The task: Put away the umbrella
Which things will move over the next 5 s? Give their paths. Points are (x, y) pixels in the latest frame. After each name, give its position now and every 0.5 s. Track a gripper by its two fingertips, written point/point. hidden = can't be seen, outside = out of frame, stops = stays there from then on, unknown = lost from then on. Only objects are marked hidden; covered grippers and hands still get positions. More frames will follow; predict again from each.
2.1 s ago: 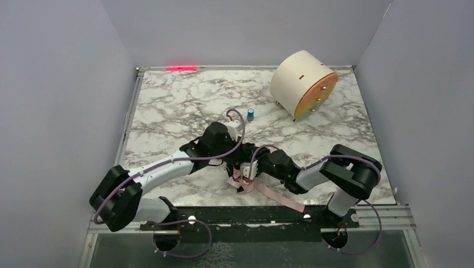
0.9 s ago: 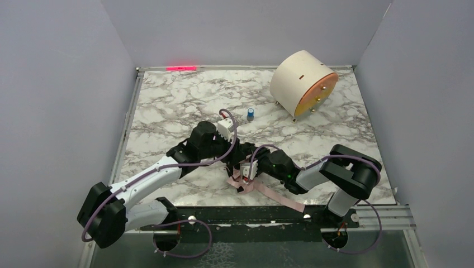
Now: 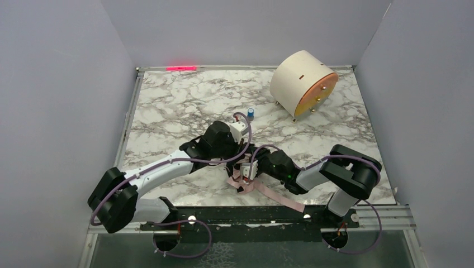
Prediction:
robot's left gripper: (245, 155)/(245, 155) (228, 150)/(228, 150) (223, 142)/(234, 147) (225, 132)/(231, 152) (232, 144)/(232, 163) (233, 146)/(231, 164) (233, 152)/(233, 162) (234, 154)/(234, 161) stops
robot's right gripper: (250, 153)/(250, 147) (250, 153)/(250, 147) (250, 153)/(250, 147) (248, 153)/(249, 147) (248, 153)/(248, 148) (248, 153)/(248, 148) (248, 154)/(248, 148) (248, 156)/(249, 145) (254, 158)/(259, 143) (257, 146)/(265, 141) (253, 157)/(263, 156)

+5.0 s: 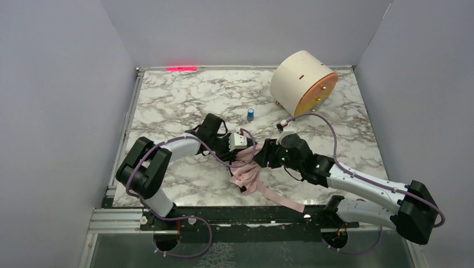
robot's left gripper: (235, 152)/(236, 159) (236, 151)/(237, 158) (236, 150)/(237, 157) (236, 150)/(237, 157) (236, 150)/(237, 157) (236, 150)/(237, 157) (240, 152)/(241, 158) (237, 148)/(238, 154) (240, 146)/(241, 153) (240, 142)/(240, 149) (240, 142)/(240, 149)
robot's right gripper: (253, 157)/(262, 156) (247, 158)/(257, 158) (256, 161)/(266, 163) (251, 157)/(256, 159) (246, 154)/(255, 157) (249, 159)/(250, 159) (252, 170)/(252, 170) (264, 155)/(273, 155) (264, 133)/(274, 136) (258, 141)/(266, 142) (258, 144)/(259, 144)

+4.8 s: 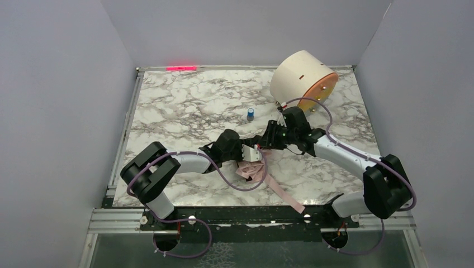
robot's right gripper: (257, 145)/(263, 146) (257, 132)/(257, 132) (252, 129)/(252, 129) (246, 127)/(247, 127) (236, 130)/(240, 129) (230, 125)/(237, 120) (258, 108)/(273, 101) (259, 136)/(267, 125) (260, 148)/(264, 137) (258, 158)/(261, 147) (256, 159)/(258, 153)

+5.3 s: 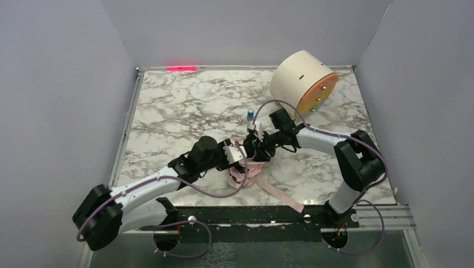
robot's left gripper: (232, 148)/(236, 158) (214, 131)/(230, 144) (216, 118)/(231, 128) (232, 146)/(237, 160) (236, 152)/(239, 166) (238, 159)/(240, 168) (240, 161)/(241, 166) (236, 157)/(238, 162) (234, 153)/(236, 159) stops
robot's right gripper: (255, 160)/(256, 153) (253, 157)/(255, 150) (253, 158)/(254, 150) (254, 157)/(254, 150) (254, 157)/(254, 150) (254, 157)/(254, 150) (259, 161)/(261, 146) (264, 157)/(271, 145) (252, 157)/(261, 151) (259, 142)/(262, 141) (250, 148)/(250, 148)

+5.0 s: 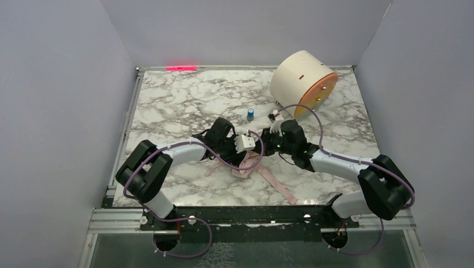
robot's left gripper: (235, 151)/(237, 158) (235, 151)/(237, 158) (236, 151)/(237, 158) (236, 151)/(237, 157) (236, 150)/(236, 157) (237, 148)/(237, 155) (237, 148)/(237, 155) (232, 139)/(236, 153) (219, 130)/(230, 148) (230, 128)/(237, 144) (236, 147)/(239, 161)
robot's right gripper: (250, 148)/(250, 148) (245, 151)/(246, 151) (238, 150)/(240, 149) (250, 136)/(262, 129) (249, 141)/(256, 129) (250, 155)/(252, 143) (248, 157)/(249, 149) (248, 156)/(249, 150) (247, 159)/(247, 151) stops

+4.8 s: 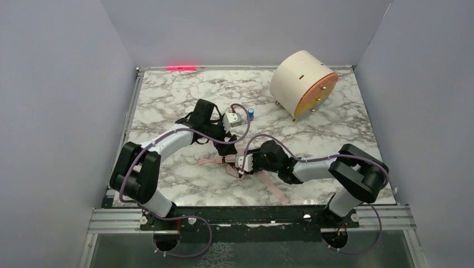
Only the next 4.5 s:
pink and black folding umbrella: (243, 161) (243, 161) (243, 160) (241, 159) (240, 157) (240, 156) (240, 155) (239, 153) (237, 152) (236, 149)
robot's left gripper: (233, 137)/(238, 152) (237, 154)/(239, 165) (239, 158)/(239, 162) (236, 154)/(237, 159) (235, 153)/(237, 157) (235, 152)/(237, 156) (235, 151)/(237, 155) (235, 149)/(237, 153) (235, 149)/(237, 153) (234, 146)/(237, 149)
robot's right gripper: (246, 159)/(246, 151) (246, 159)/(246, 151) (248, 163)/(249, 149) (254, 161)/(262, 148) (258, 166)/(271, 159) (257, 167)/(266, 162) (259, 164)/(259, 164) (250, 173)/(250, 173) (245, 175)/(245, 175) (248, 183)/(249, 183)

